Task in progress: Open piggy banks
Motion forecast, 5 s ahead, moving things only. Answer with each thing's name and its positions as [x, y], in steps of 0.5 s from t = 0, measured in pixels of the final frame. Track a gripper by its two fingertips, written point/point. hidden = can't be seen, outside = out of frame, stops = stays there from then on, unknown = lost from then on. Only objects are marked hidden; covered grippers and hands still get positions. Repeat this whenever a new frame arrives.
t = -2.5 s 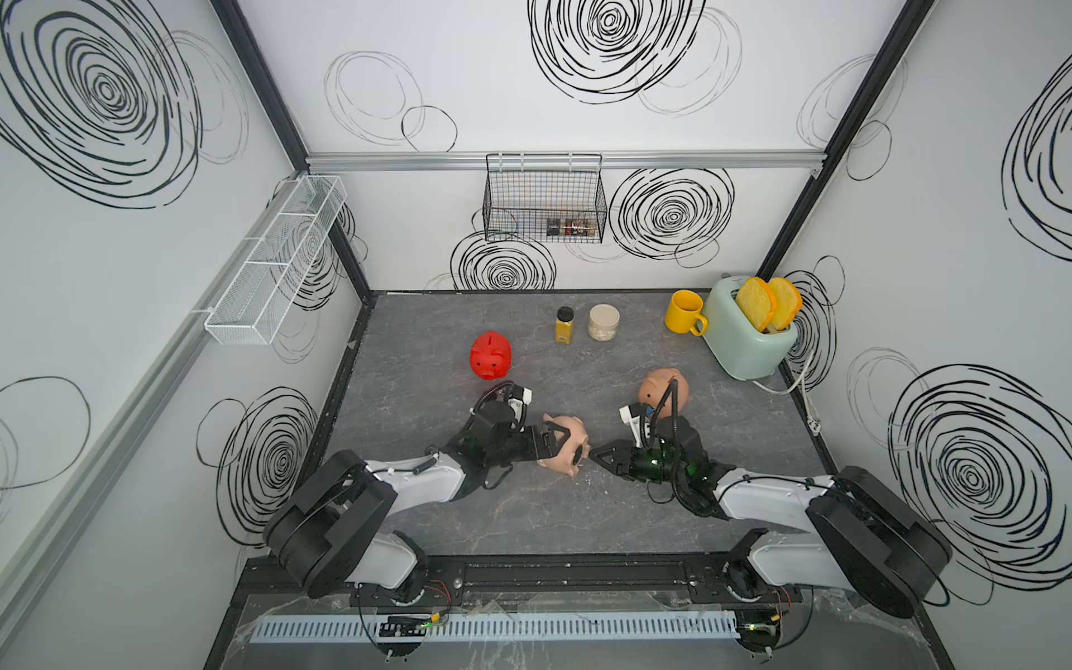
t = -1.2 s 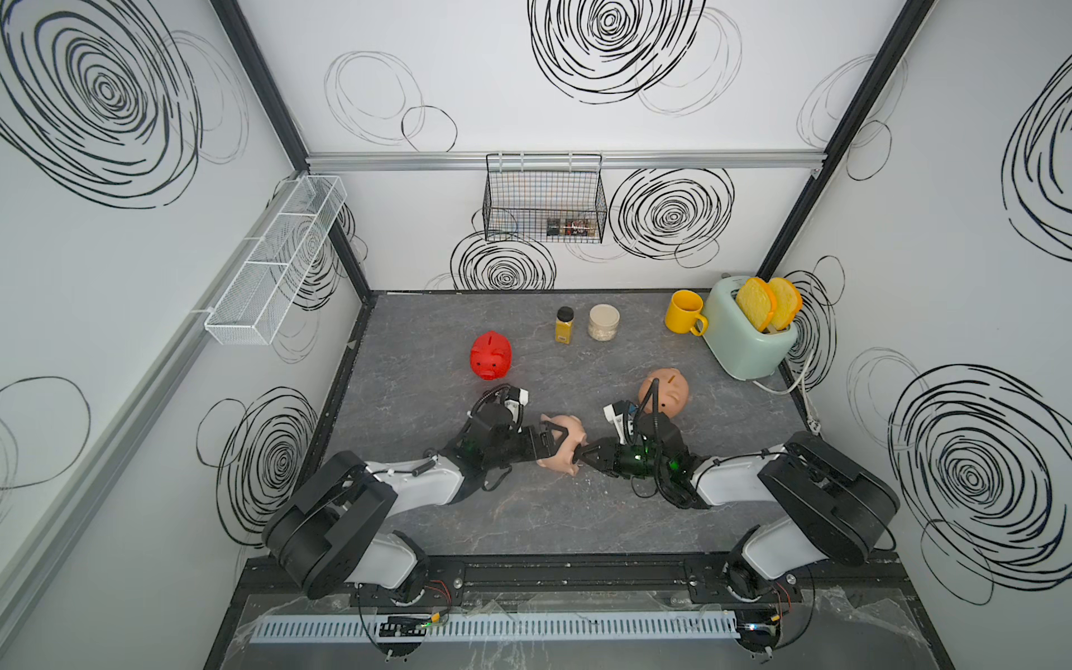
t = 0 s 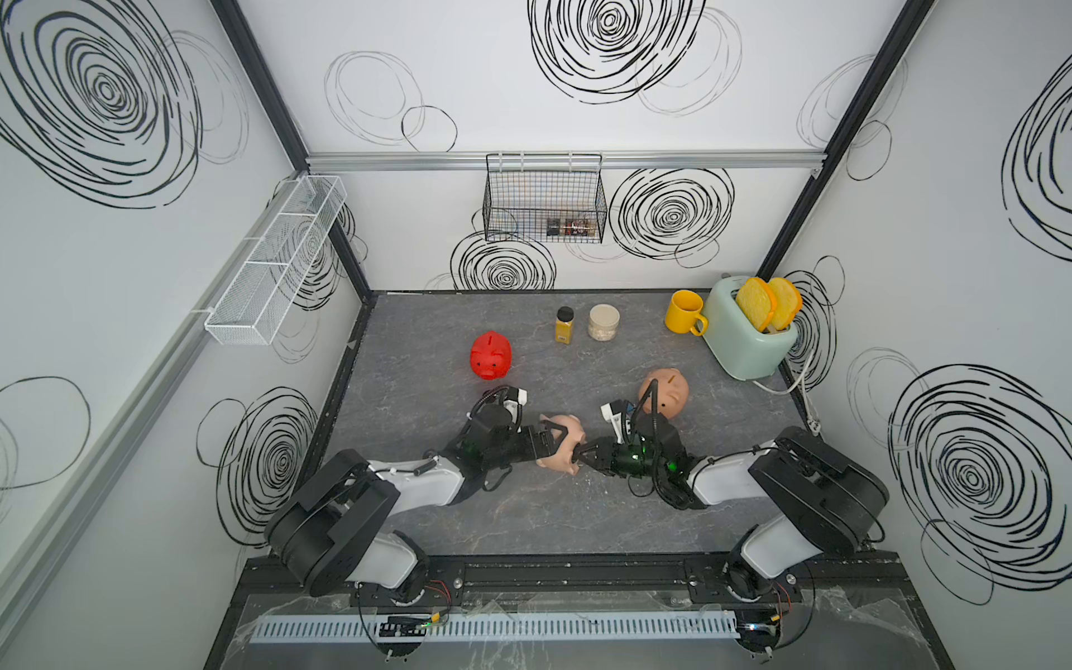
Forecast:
light pink piggy bank: [559, 442] [559, 442] [559, 442] [557, 440] [556, 439] [553, 436] [544, 432] [534, 428] stops
black round plug: [576, 452] [576, 452] [576, 452] [574, 450] [573, 449] [569, 447] [559, 443] [550, 440] [548, 439] [549, 441] hidden
robot's left gripper: [539, 438]/[567, 432] [539, 438]/[567, 432] [539, 437]/[567, 431] [538, 436]/[567, 430] [537, 434]/[566, 429] [534, 432]/[563, 426] [529, 429]/[557, 423] [515, 421]/[545, 414] stops
robot's right gripper: [572, 452]/[575, 454] [572, 452]/[574, 453] [572, 452]/[574, 452] [571, 451]/[572, 451] [569, 450]/[570, 450] [567, 447]/[568, 447] [560, 446]/[561, 445] [544, 440]/[545, 439] stops

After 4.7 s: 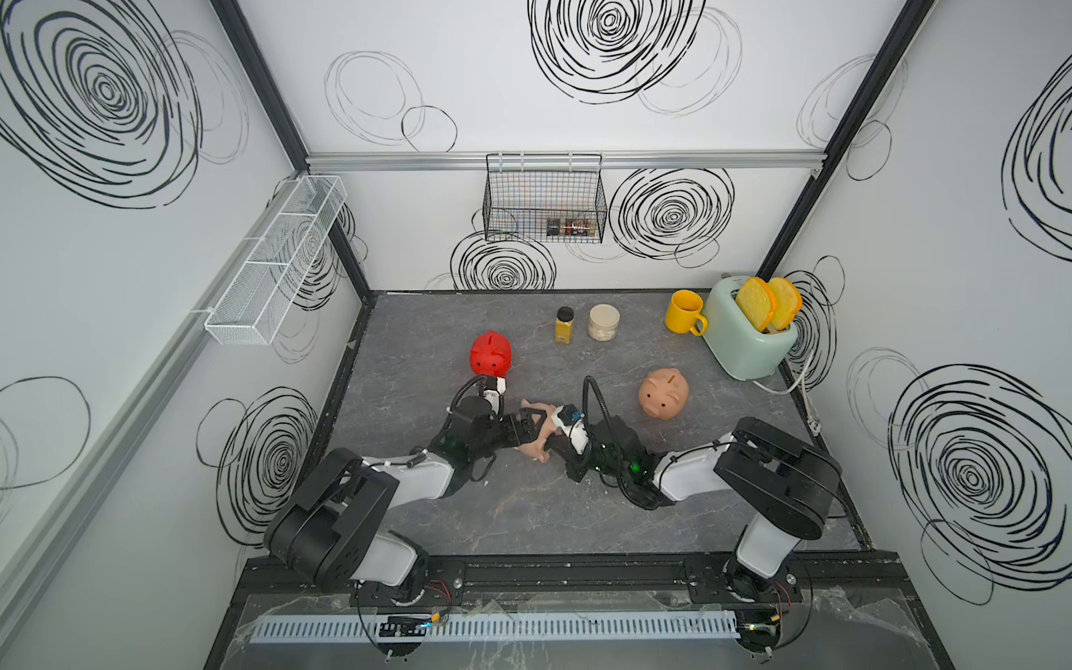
black round plug: [549, 442] hidden hidden hidden hidden hidden hidden hidden [559, 456] [580, 457] [608, 454]
robot's right gripper: [547, 444]/[548, 442] [542, 445]/[543, 443] [542, 445]/[543, 443] [542, 445]/[543, 443] [546, 447]/[547, 445] [548, 449]/[549, 447] [552, 451]/[553, 449] [555, 460]/[556, 459] [564, 459]/[565, 457] [579, 458]/[580, 457] [618, 455]/[620, 455]

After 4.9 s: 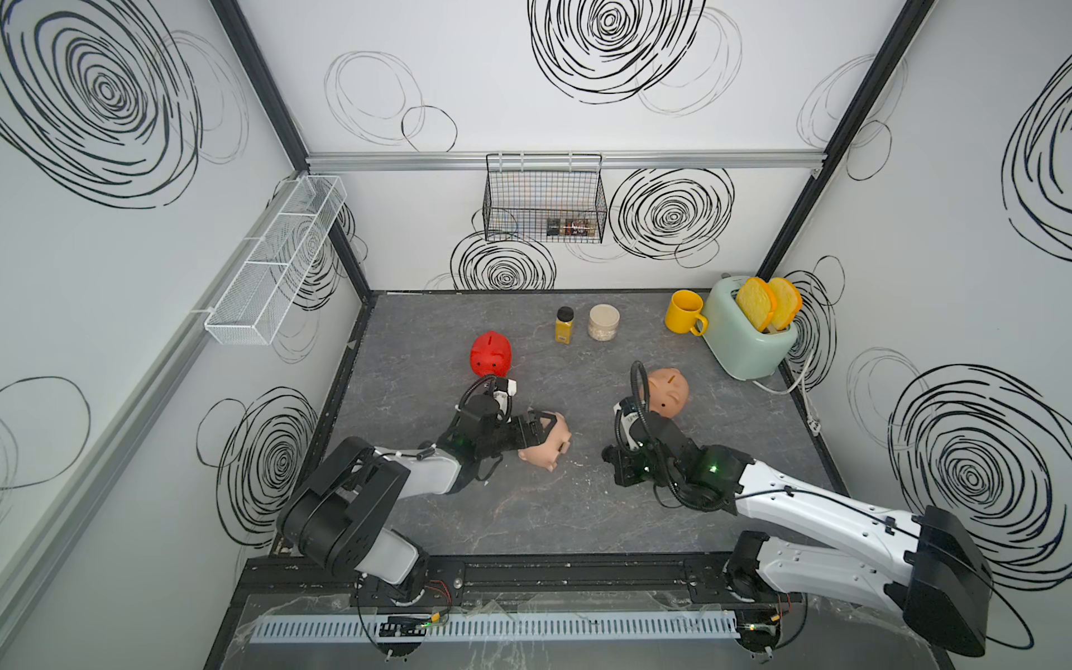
black round plug: [608, 454] hidden hidden [628, 486] stops
robot's left gripper: [528, 427]/[556, 423] [530, 429]/[559, 425] [530, 428]/[559, 424] [530, 428]/[559, 424] [530, 429]/[560, 425] [527, 419]/[559, 416] [507, 438]/[539, 437] [500, 465]/[535, 462] [495, 469]/[531, 465] [493, 463]/[528, 457] [490, 448]/[525, 440]
robot's right gripper: [609, 455]/[610, 455] [624, 471]/[626, 471] [630, 485]/[632, 485] [627, 486]/[634, 485] [613, 461]/[622, 460] [602, 449]/[615, 448] [570, 423]/[590, 421] [548, 408]/[567, 407] [549, 413]/[567, 411] [559, 417]/[578, 415] [556, 435]/[574, 432]

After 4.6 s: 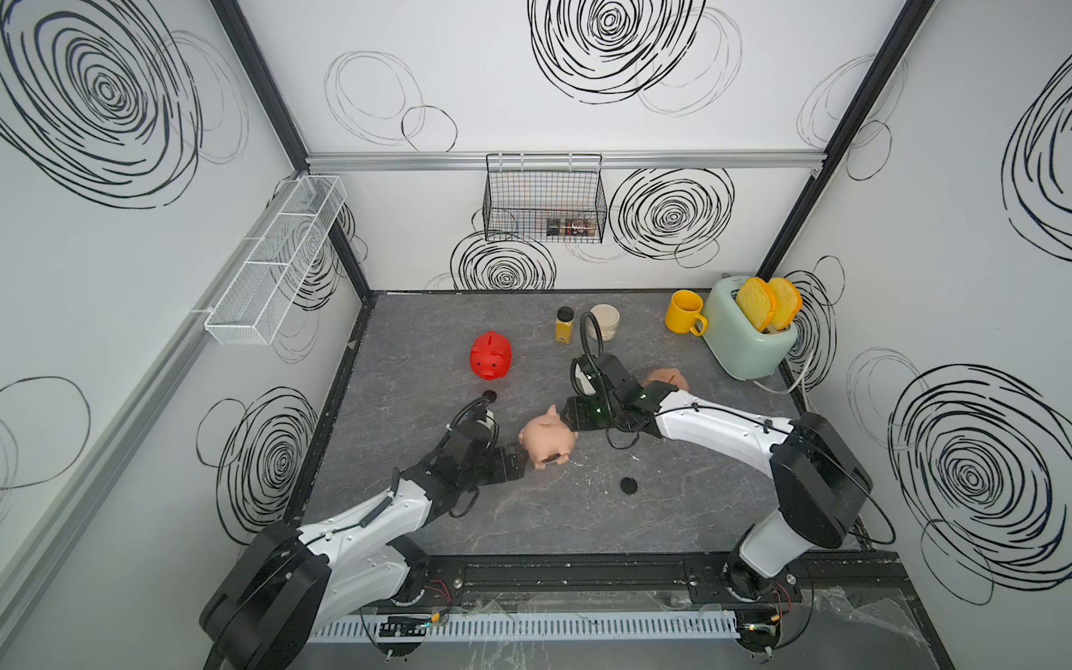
robot's left gripper: [492, 460]/[527, 454] [490, 445]/[525, 437] [486, 426]/[519, 418] [502, 431]/[535, 427] [508, 435]/[540, 430] [515, 435]/[546, 430] [519, 432]/[550, 428] [524, 430]/[556, 427] stops
robot's right gripper: [560, 418]/[579, 416] [558, 440]/[576, 437] [583, 428]/[600, 427] [593, 413]/[610, 415] [582, 421]/[597, 422] [578, 426]/[593, 427] [575, 426]/[590, 427] [574, 426]/[589, 427] [572, 428]/[587, 428] [571, 427]/[586, 428] [582, 418]/[597, 420]

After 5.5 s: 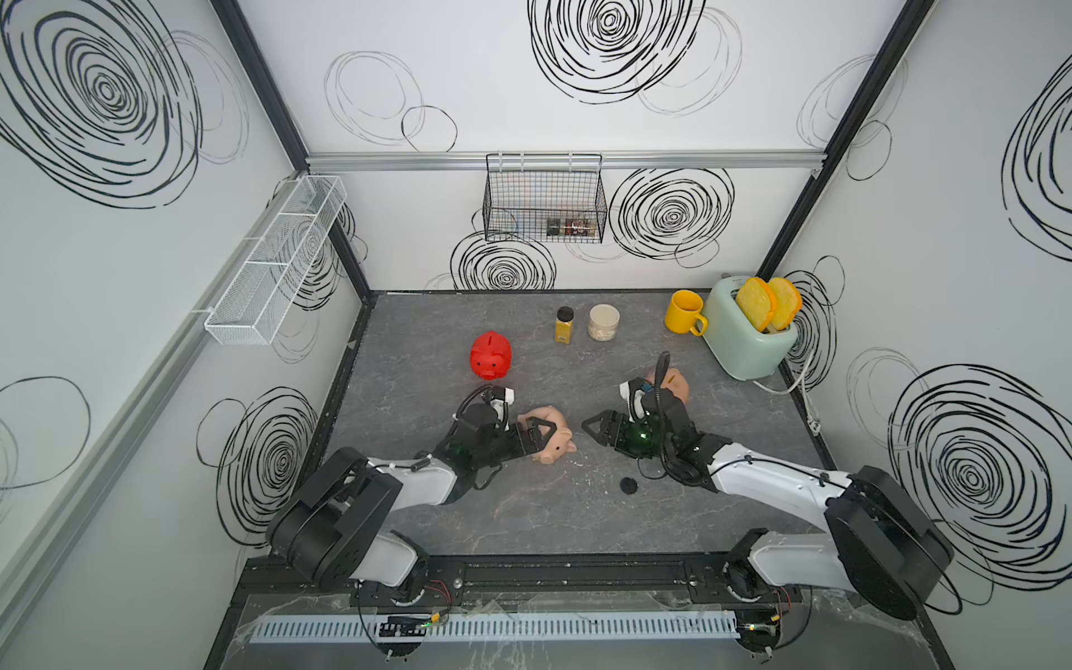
robot's right gripper: [582, 425]/[601, 435] [566, 425]/[586, 443] [564, 427]/[582, 450] [566, 425]/[580, 451] [564, 426]/[578, 452] [559, 425]/[572, 451] stops

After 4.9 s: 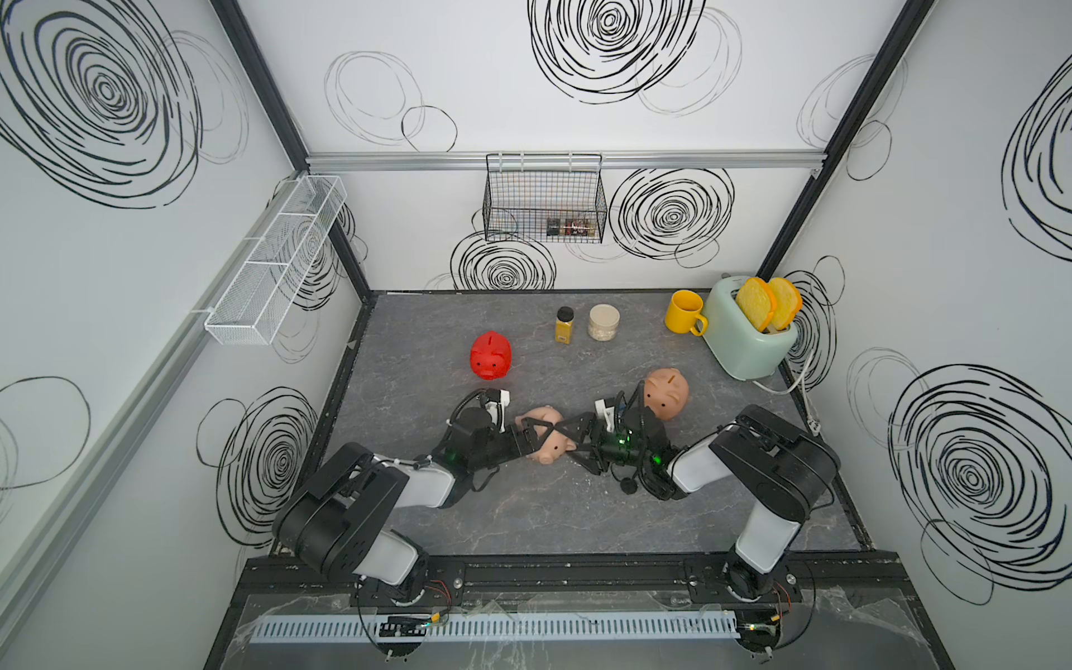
light pink piggy bank: [543, 434] [543, 434] [543, 434] [547, 427] [553, 414] [553, 391] [548, 367] [544, 357] stops
robot's left gripper: [530, 437]/[553, 428] [530, 437]/[553, 428] [530, 437]/[553, 427] [515, 436]/[538, 424] [483, 431]/[511, 419] [462, 437]/[492, 417] [456, 423]/[486, 405] stops
robot's right gripper: [555, 427]/[566, 451] [554, 430]/[565, 452] [554, 430]/[564, 451] [561, 428]/[573, 448] [559, 412]/[582, 427] [548, 384]/[579, 393] [540, 362]/[573, 368] [534, 351]/[567, 355] stops

